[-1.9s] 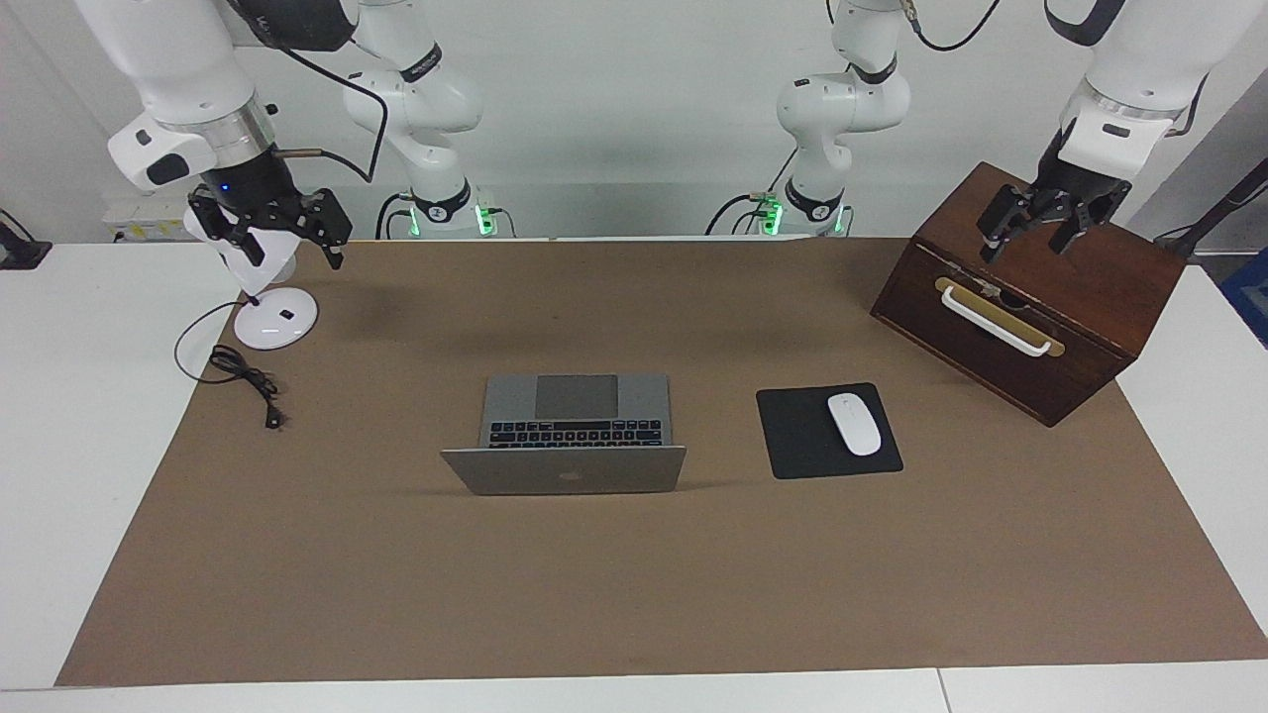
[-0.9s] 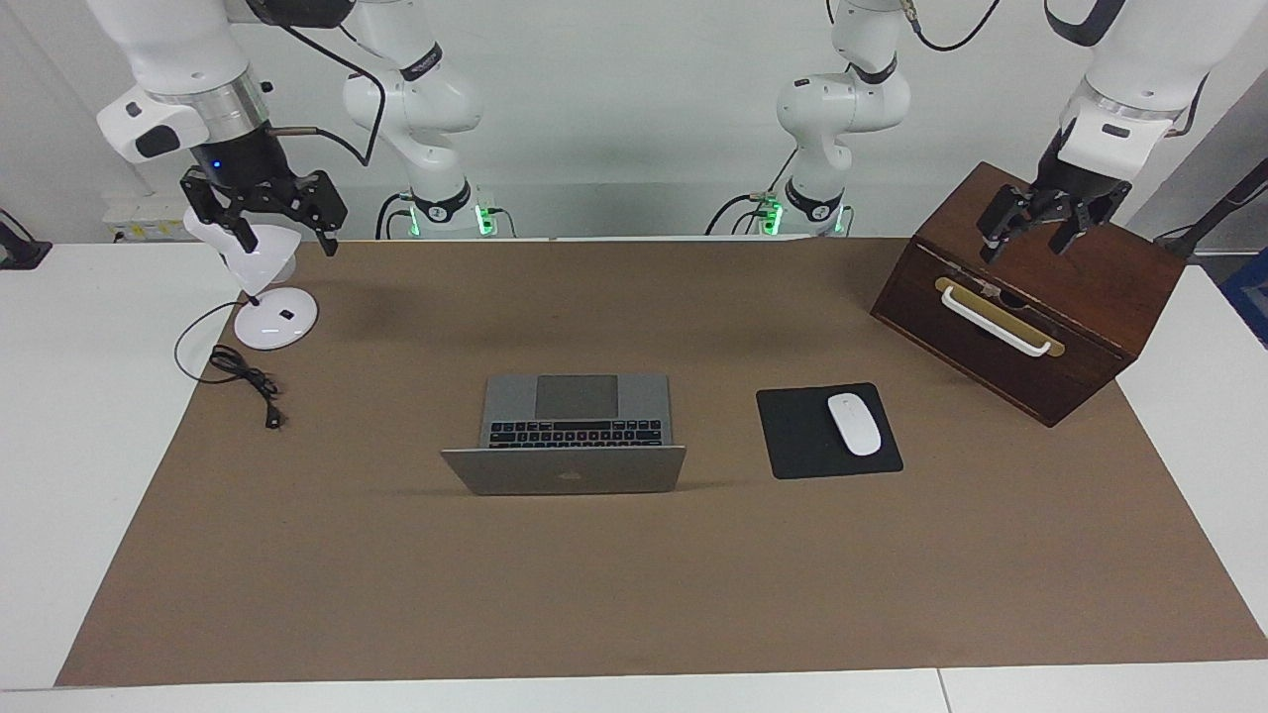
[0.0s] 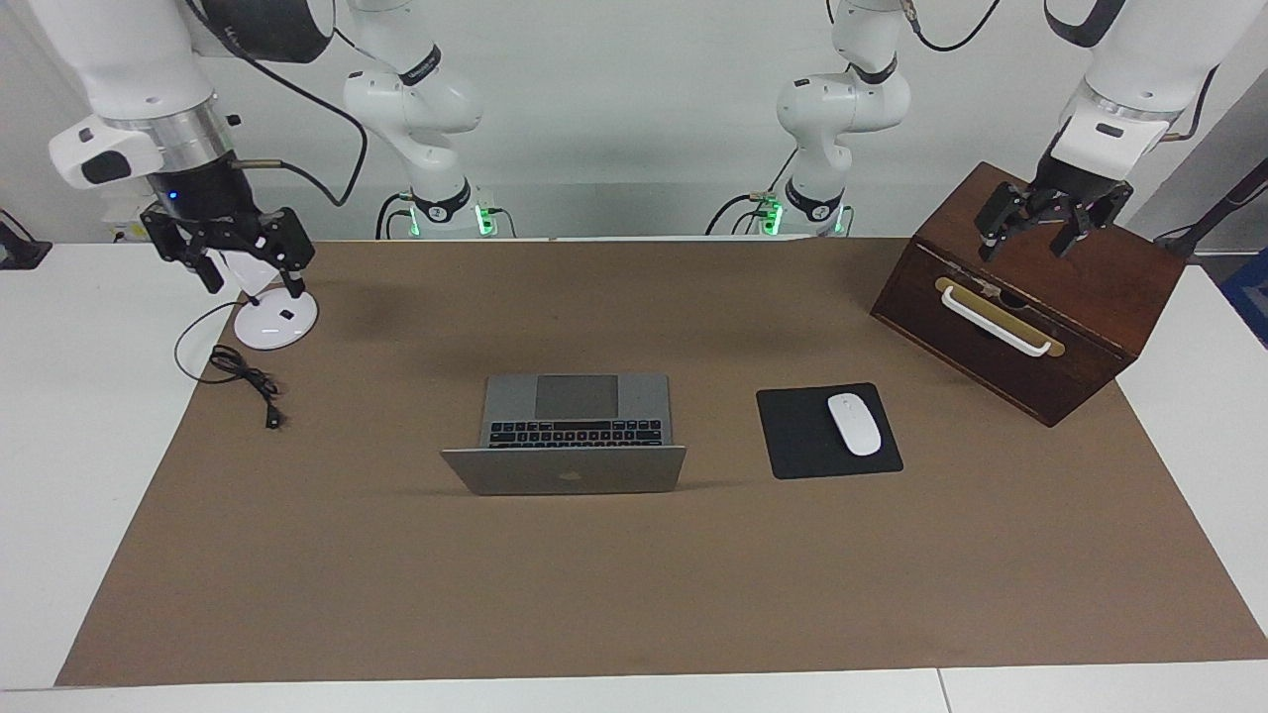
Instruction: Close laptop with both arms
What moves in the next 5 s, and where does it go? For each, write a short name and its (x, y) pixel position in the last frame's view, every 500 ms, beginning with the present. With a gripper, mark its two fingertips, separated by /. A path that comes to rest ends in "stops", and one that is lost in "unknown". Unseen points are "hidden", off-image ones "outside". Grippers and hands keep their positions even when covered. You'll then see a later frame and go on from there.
robot's left gripper: (990, 255)/(1057, 249) (990, 255)/(1057, 249) (993, 259)/(1044, 255) (1022, 274)/(1022, 274) (947, 303)/(948, 303) (839, 312)/(840, 312) (754, 306)/(755, 306) (699, 334)/(700, 334) (673, 361)/(673, 361) (653, 379)/(653, 379) (654, 394)/(654, 394)
robot's right gripper: (219, 290)/(295, 295) (211, 390)/(252, 393) (262, 459)/(262, 459) (315, 496)/(316, 496) (386, 496)/(387, 496) (449, 491)/(450, 491) (473, 491)/(473, 491) (507, 480)/(508, 480) (523, 472)/(524, 472) (547, 464)/(548, 464) (551, 464)/(552, 464)

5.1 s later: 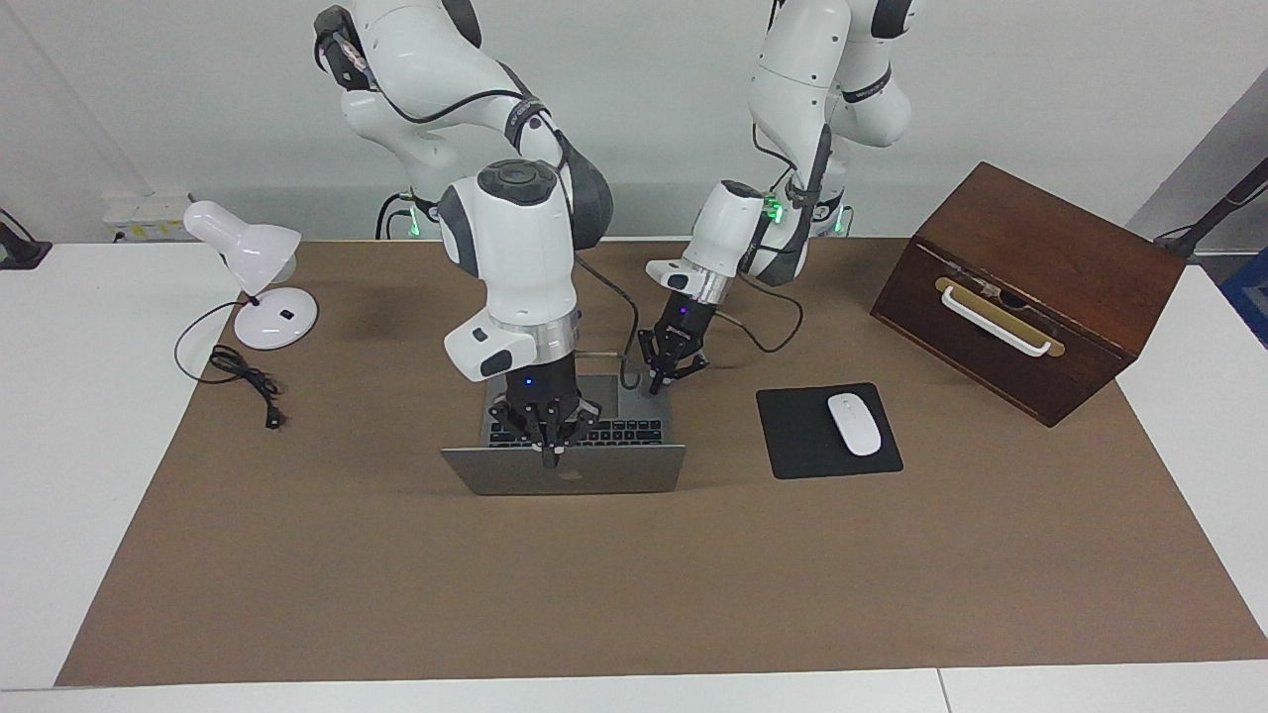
robot's right gripper: (551, 464)/(552, 464) (551, 464)/(552, 464) (548, 464)/(549, 464) (553, 430)/(553, 430) (554, 405)/(554, 405) (563, 386)/(563, 386) (562, 374)/(562, 374) (553, 367)/(554, 367) stops

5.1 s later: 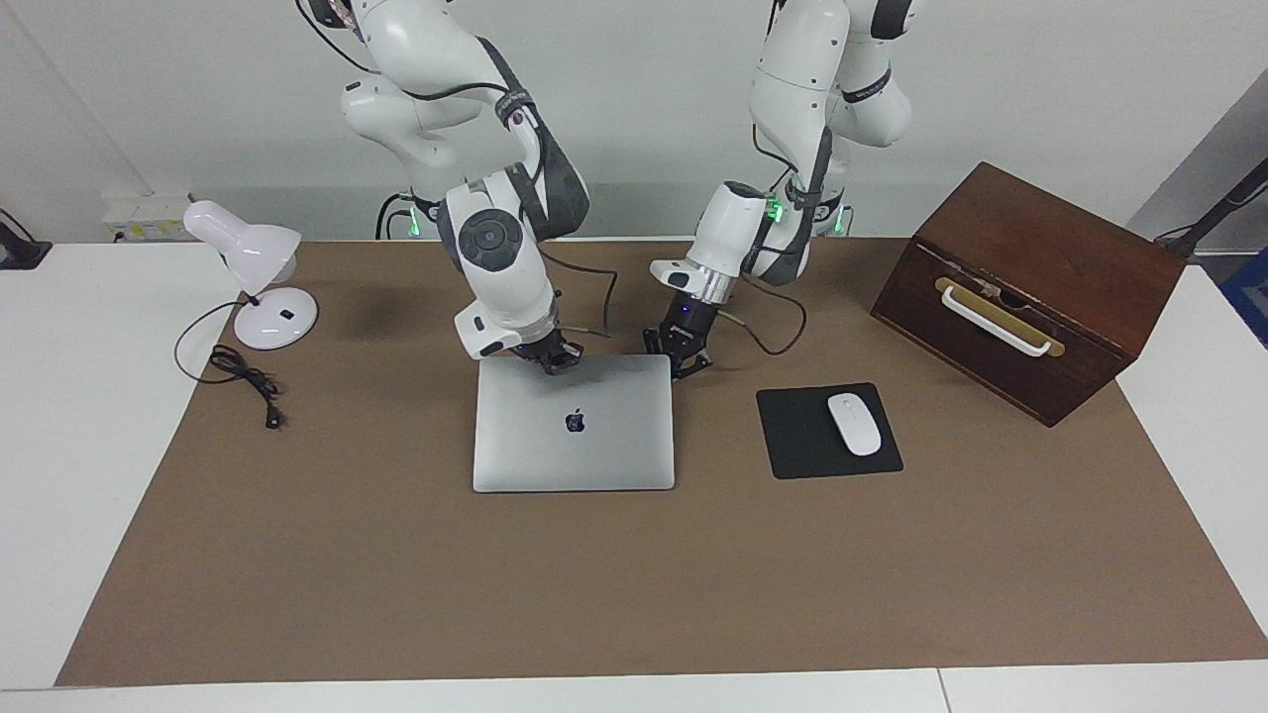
robot's left gripper: (658, 395)/(659, 395) (658, 395)/(659, 395) (658, 395)/(659, 395) (658, 395)/(659, 395) (658, 395)/(659, 395) (658, 395)/(659, 395) (659, 395)/(659, 395) (666, 375)/(667, 375) (695, 324)/(696, 324) (768, 268)/(769, 268) (847, 257)/(848, 257)
robot's right gripper: (552, 370)/(552, 370) (552, 373)/(552, 373) (552, 374)/(552, 374) (552, 376)/(553, 376) (553, 376)/(553, 376) (525, 352)/(525, 353) (399, 355)/(405, 355) (308, 341)/(373, 341) (287, 276)/(357, 278) (301, 288)/(368, 290) (301, 287)/(369, 289)

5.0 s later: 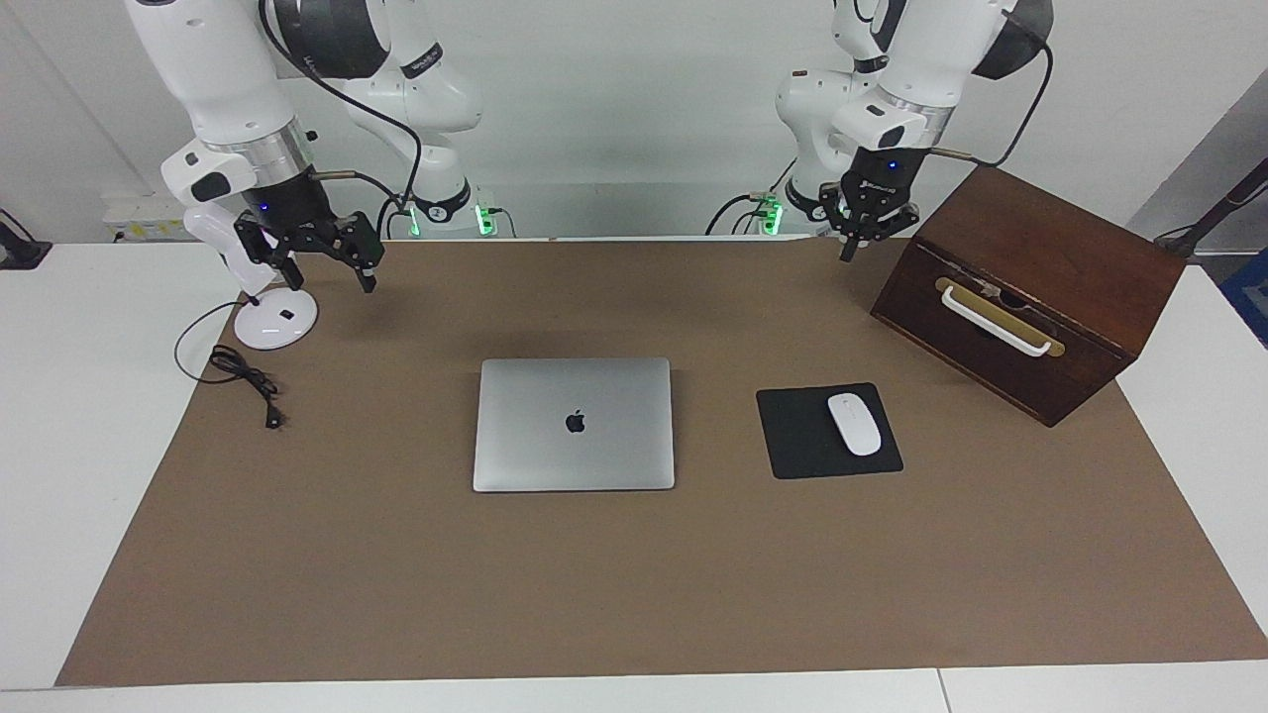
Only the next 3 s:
robot's left gripper: (847, 257)/(848, 257) (898, 254)/(931, 258) (919, 245)/(985, 249) (951, 241)/(1017, 242) (986, 239)/(1053, 237) (967, 252)/(1031, 250) (962, 252)/(1026, 251)
robot's right gripper: (301, 287)/(369, 289) (288, 271)/(358, 274) (263, 266)/(337, 270) (254, 257)/(332, 261) (250, 258)/(327, 263) (250, 261)/(328, 264) (262, 260)/(338, 262)

